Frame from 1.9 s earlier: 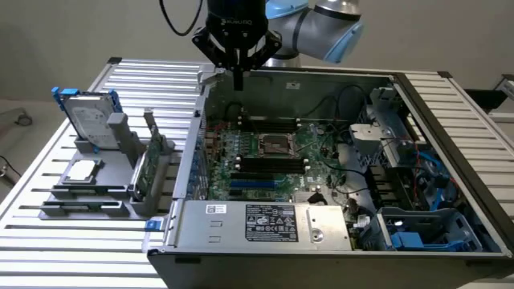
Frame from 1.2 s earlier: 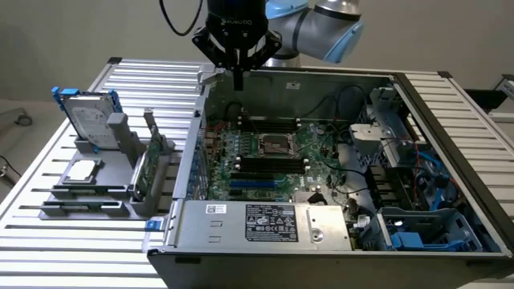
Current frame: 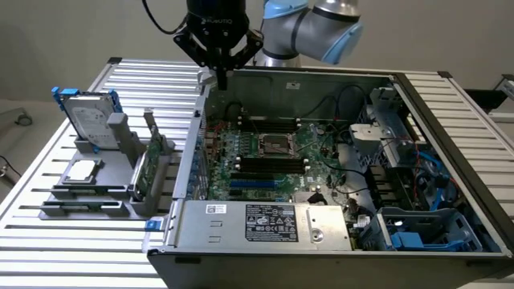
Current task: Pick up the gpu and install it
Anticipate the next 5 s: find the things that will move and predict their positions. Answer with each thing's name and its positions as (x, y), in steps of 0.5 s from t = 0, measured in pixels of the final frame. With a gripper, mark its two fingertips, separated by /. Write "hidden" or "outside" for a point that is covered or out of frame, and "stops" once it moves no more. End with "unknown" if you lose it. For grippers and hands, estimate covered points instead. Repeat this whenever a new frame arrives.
gripper: (223, 86)/(222, 86) (209, 86)/(209, 86) (195, 86)/(195, 86) (181, 87)/(181, 87) (168, 89)/(167, 89) (155, 92)/(154, 92) (142, 94)/(141, 94) (133, 97)/(132, 97) (130, 99)/(130, 99) stops

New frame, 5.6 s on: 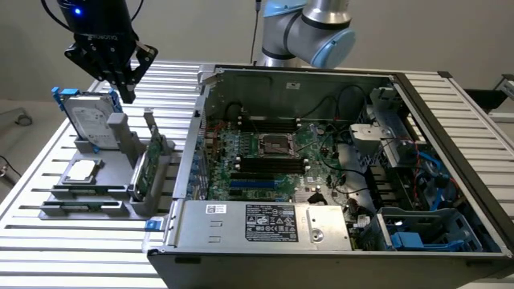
gripper: (130, 100)/(129, 100) (130, 100)/(129, 100) (134, 101)/(125, 100) (138, 103)/(122, 102) (138, 109)/(122, 108) (139, 114)/(124, 113) (140, 118)/(125, 118) (142, 122)/(126, 122) (143, 126)/(128, 126) (144, 130)/(129, 130) (145, 134)/(130, 134)

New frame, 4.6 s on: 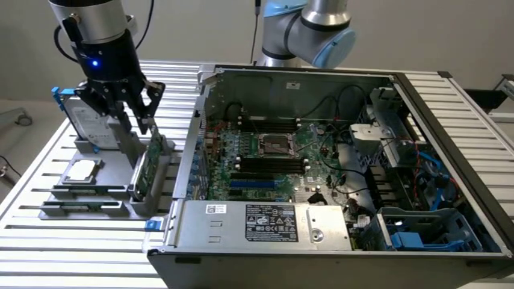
gripper: (144, 131)/(129, 131) (145, 135)/(131, 135) (146, 140)/(131, 139) (147, 144)/(132, 144) (147, 148)/(133, 148) (148, 152)/(134, 152) (149, 156)/(135, 155) stops

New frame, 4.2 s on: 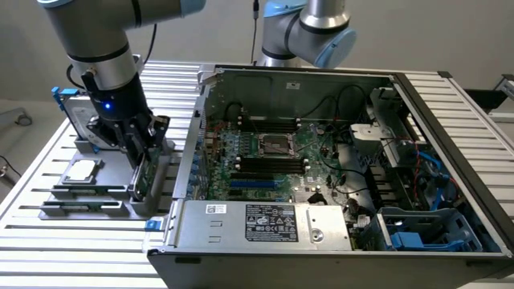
green graphics card: (146, 163) (146, 163) (146, 163) (146, 163) (146, 163) (146, 163) (146, 163) (145, 161) (143, 157) (141, 151) (137, 144)
gripper: (150, 157)/(136, 157) (150, 158)/(136, 158) (150, 159)/(136, 159) (150, 159)/(137, 159) (148, 159)/(139, 159) (148, 159)/(139, 159) (148, 159)/(139, 159) (147, 156)/(138, 156) (145, 150)/(136, 150) (142, 143)/(133, 143) (139, 134)/(130, 134)

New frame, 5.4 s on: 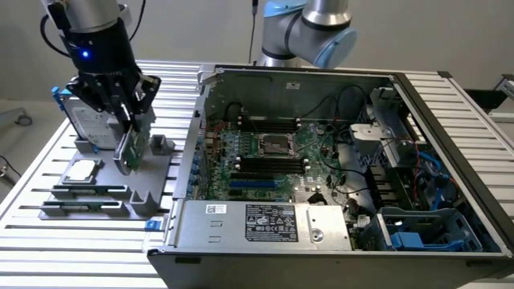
green graphics card: (134, 139) (138, 131) (142, 123) (148, 113) (157, 107) (168, 104) (178, 100) (194, 102) (210, 103) (226, 105) (242, 106)
gripper: (137, 127)/(127, 127) (140, 118)/(130, 117) (146, 107)/(135, 107) (151, 96)/(140, 95) (161, 88)/(149, 87) (173, 85)/(161, 84) (186, 82)/(174, 81) (199, 82)/(188, 81) (214, 82)/(203, 81) (229, 84)/(218, 83) (245, 88)/(234, 87)

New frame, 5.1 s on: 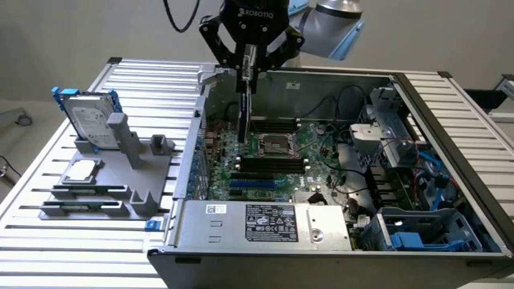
green graphics card: (245, 107) (258, 110) (272, 112) (279, 114) (279, 114) (279, 114) (280, 114) (281, 115) (283, 117) stops
gripper: (248, 89)/(237, 88) (262, 93)/(252, 92) (276, 96)/(266, 95) (283, 100)/(273, 99) (283, 100)/(273, 99) (283, 100)/(273, 99) (283, 100)/(273, 99) (284, 100)/(274, 99) (284, 101)/(275, 101) stops

